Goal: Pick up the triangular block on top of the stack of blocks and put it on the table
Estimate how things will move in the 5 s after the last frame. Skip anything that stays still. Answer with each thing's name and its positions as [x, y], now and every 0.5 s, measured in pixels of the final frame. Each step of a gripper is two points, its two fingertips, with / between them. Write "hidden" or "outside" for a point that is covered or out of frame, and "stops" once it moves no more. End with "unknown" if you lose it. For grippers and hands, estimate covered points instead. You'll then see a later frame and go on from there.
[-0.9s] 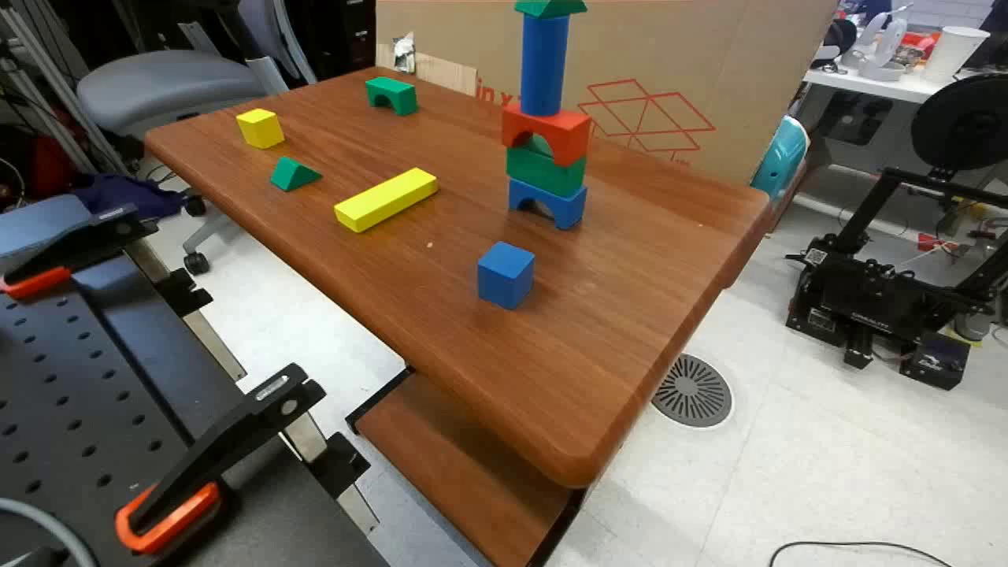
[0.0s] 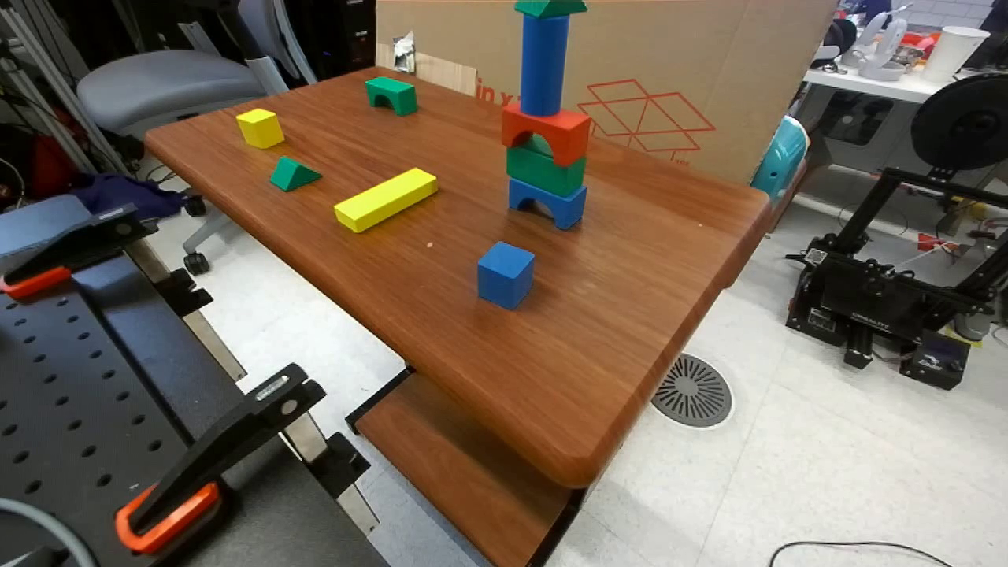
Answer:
green triangular block: [550, 3] [550, 3] [550, 3] [550, 3] [550, 3] [550, 3] [547, 2] hidden hidden [432, 55] [432, 130]
robot gripper: outside outside outside outside outside outside outside outside outside [417, 54]/[452, 66] [416, 126]/[451, 142]

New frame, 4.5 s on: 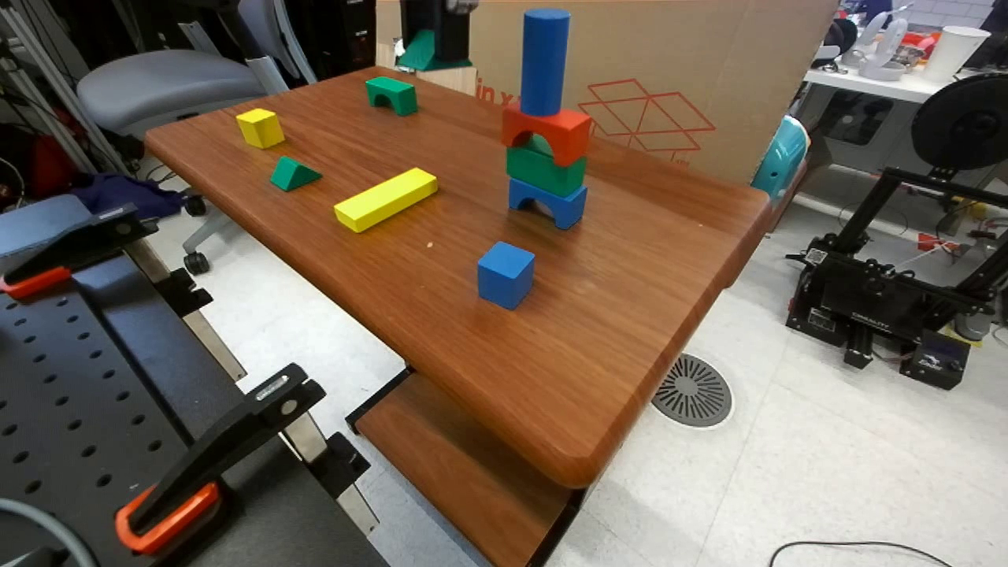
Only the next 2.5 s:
green triangular block: [432, 50] [432, 125] [432, 199] [432, 249] stops
robot gripper: [417, 49]/[452, 61] [416, 121]/[451, 137] [415, 193]/[450, 213] [405, 218]/[452, 244] [380, 105]/[451, 134] [364, 30]/[450, 60]

